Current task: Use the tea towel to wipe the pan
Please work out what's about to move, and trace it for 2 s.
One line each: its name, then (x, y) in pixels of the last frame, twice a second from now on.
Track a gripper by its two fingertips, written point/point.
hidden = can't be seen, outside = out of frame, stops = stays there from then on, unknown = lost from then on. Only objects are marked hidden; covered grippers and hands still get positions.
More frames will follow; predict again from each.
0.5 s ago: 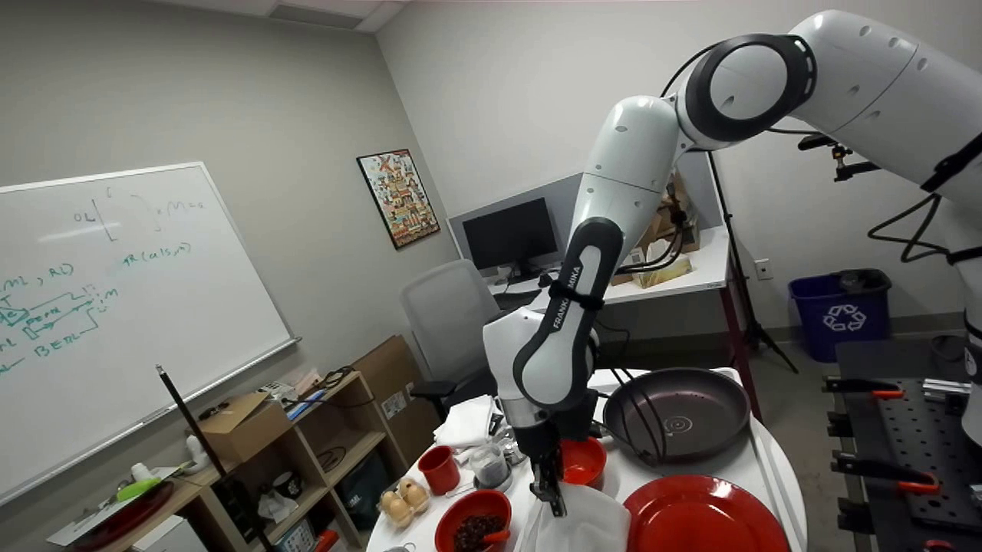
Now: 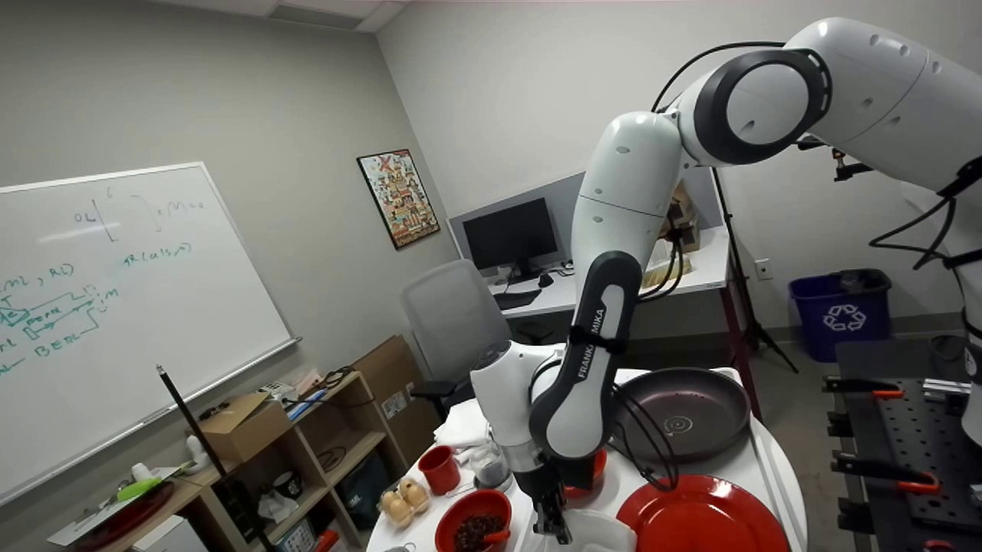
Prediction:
gripper: (565, 534)/(564, 539) (564, 529)/(563, 533) (564, 529)/(563, 534) (563, 517)/(558, 548) (558, 507)/outside

